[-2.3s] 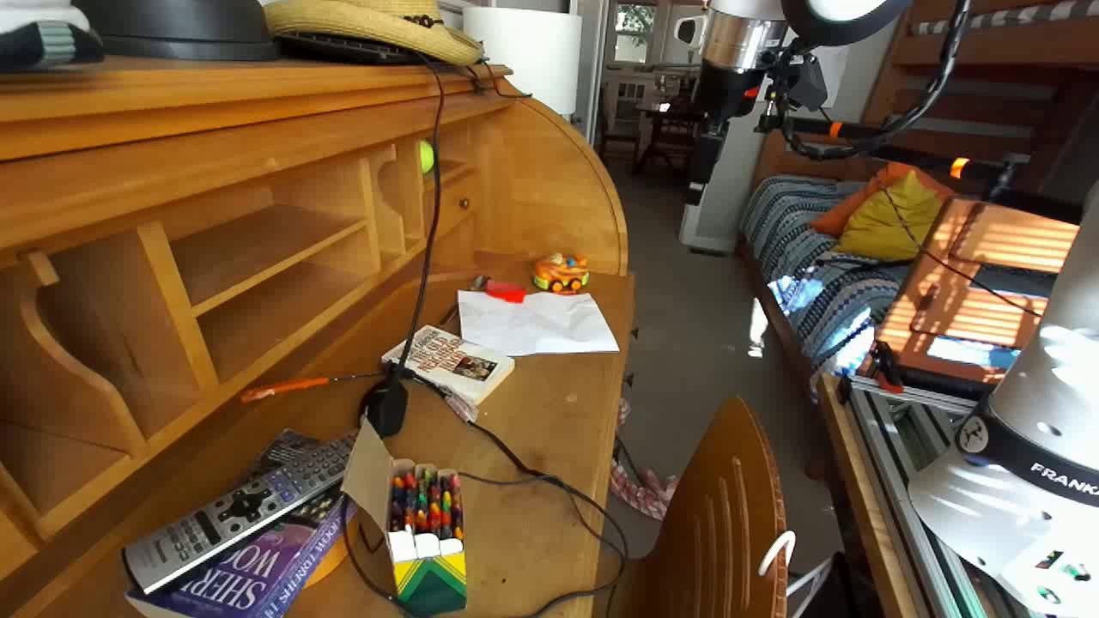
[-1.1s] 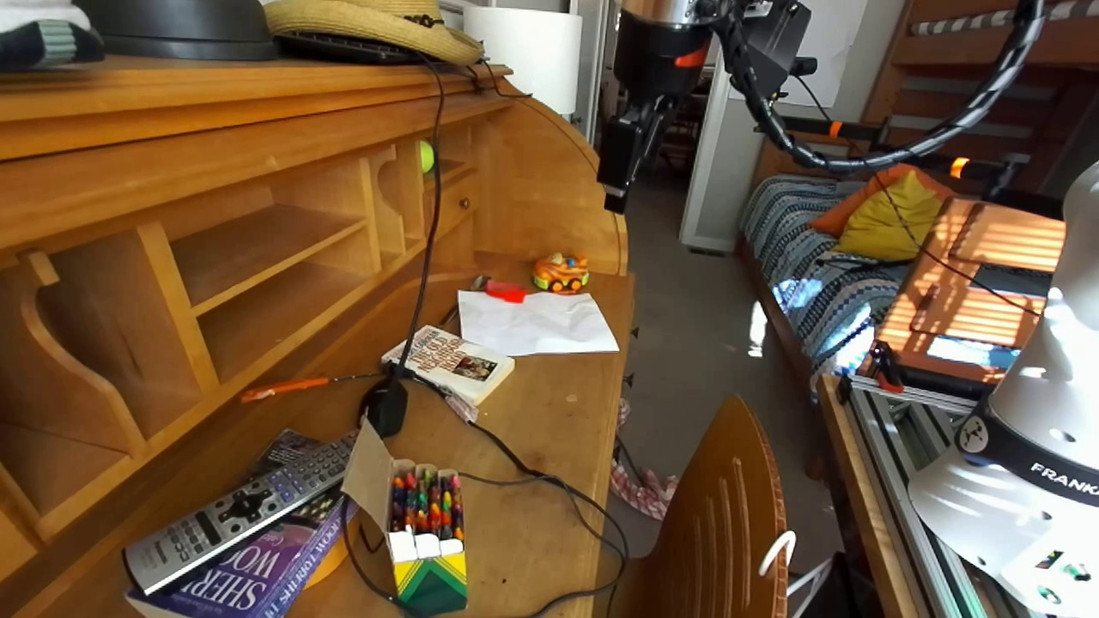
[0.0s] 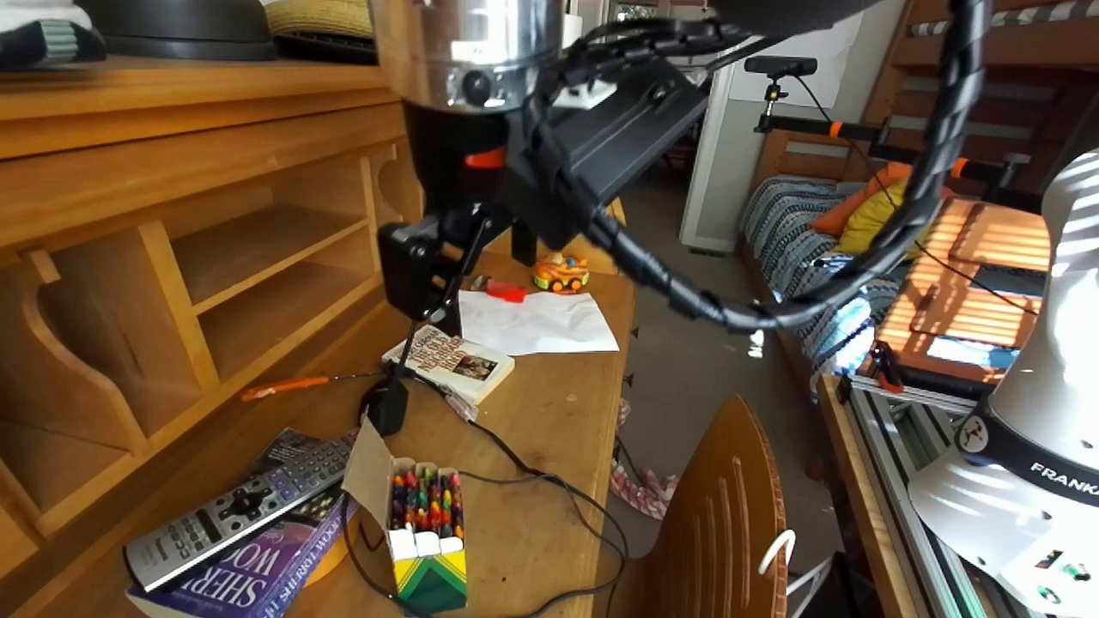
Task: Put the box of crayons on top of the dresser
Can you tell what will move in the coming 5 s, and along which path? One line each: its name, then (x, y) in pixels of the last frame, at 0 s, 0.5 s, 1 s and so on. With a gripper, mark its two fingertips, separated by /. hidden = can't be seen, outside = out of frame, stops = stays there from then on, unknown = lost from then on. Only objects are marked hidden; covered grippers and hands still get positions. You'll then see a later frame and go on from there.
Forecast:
gripper: (518, 259)/(449, 323) (502, 268)/(433, 334) (507, 373)/(420, 422) (526, 370)/(431, 395) (494, 349)/(398, 365) (435, 383)/(335, 422) (409, 378)/(303, 424) (433, 400)/(339, 460) (478, 413)/(396, 485) (511, 418)/(437, 493) (522, 410)/(448, 474)

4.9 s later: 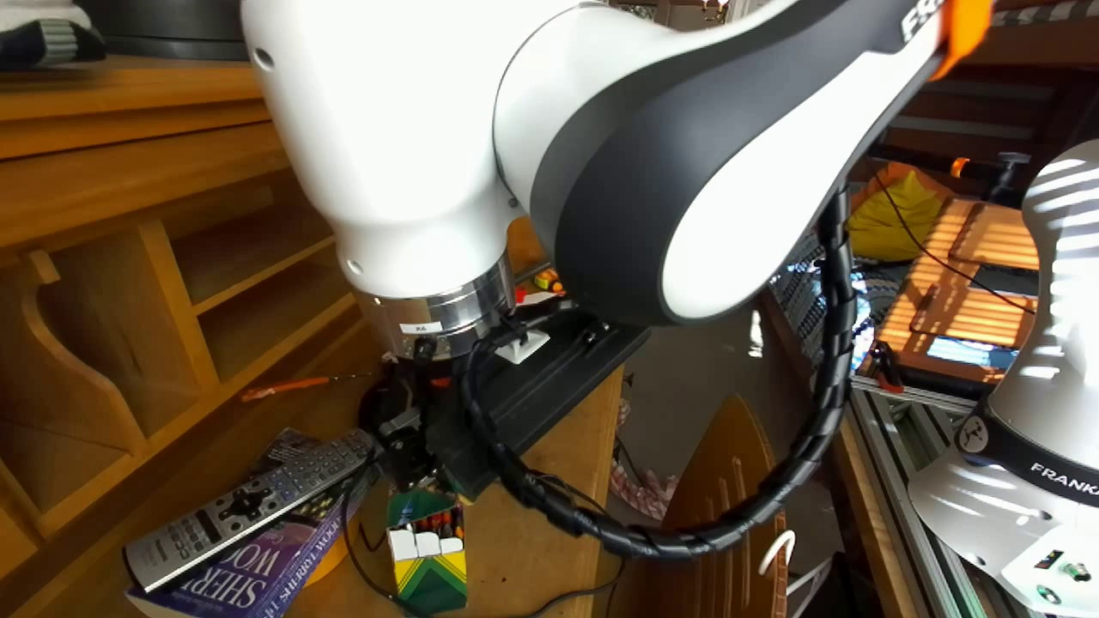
gripper: (520, 410)/(445, 475) (520, 415)/(447, 475) (508, 425)/(439, 489) (518, 435)/(456, 516) (489, 392)/(453, 484) (415, 388)/(404, 481) (372, 429)/(390, 519) (364, 462)/(391, 553) (383, 450)/(403, 540) (399, 444)/(404, 532) (409, 452)/(406, 542)

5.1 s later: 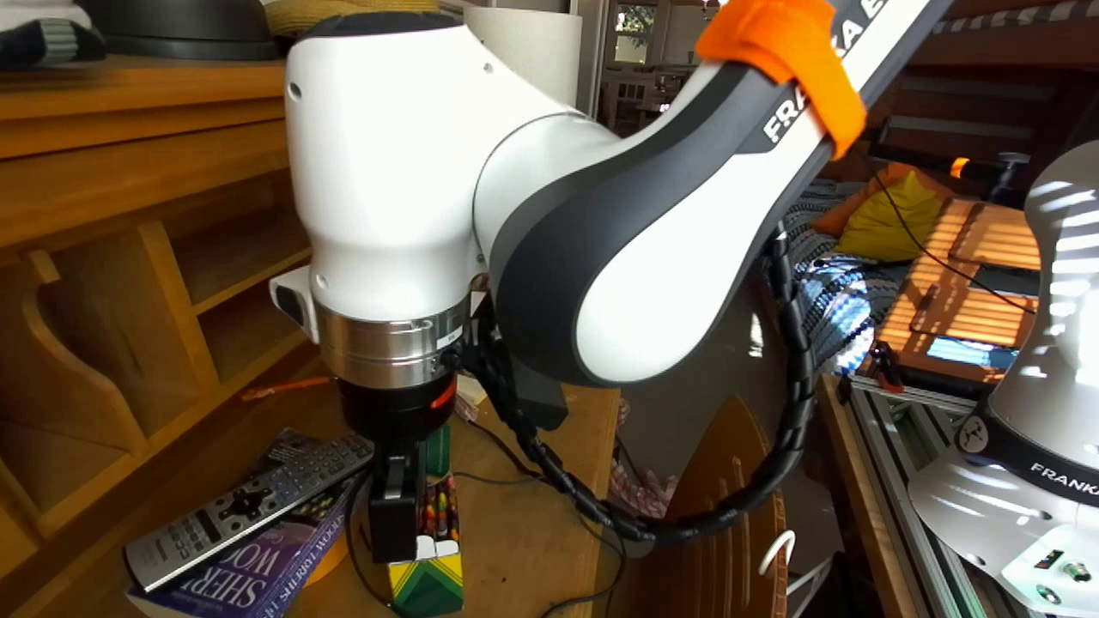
green and yellow crayon box: (422, 534) (421, 536) (419, 539) (418, 540) (418, 541) (418, 539) (425, 481) (449, 388) (478, 291) (476, 290) (436, 124)
gripper: (410, 455)/(404, 547) (409, 458)/(397, 551) (409, 476)/(398, 571) (423, 481)/(409, 575) (414, 489)/(400, 570) (421, 496)/(408, 581) (422, 453)/(408, 540) (441, 326)/(433, 393) (468, 246)/(469, 292) (466, 250)/(467, 297) (443, 91)/(419, 114)

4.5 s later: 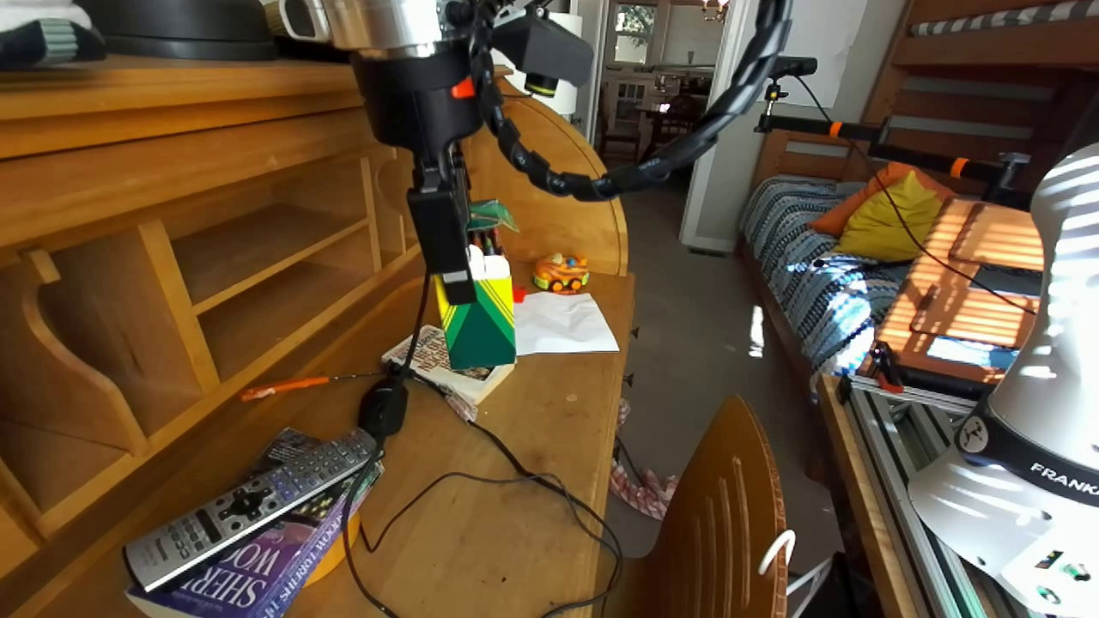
green and yellow crayon box: (476, 290) (436, 116) (431, 3) (406, 7) (370, 3) (337, 0) (340, 0) (341, 0) (327, 0) (322, 1) (317, 6)
gripper: (465, 248)/(465, 296) (446, 78)/(421, 99) outside outside outside outside outside outside outside outside outside

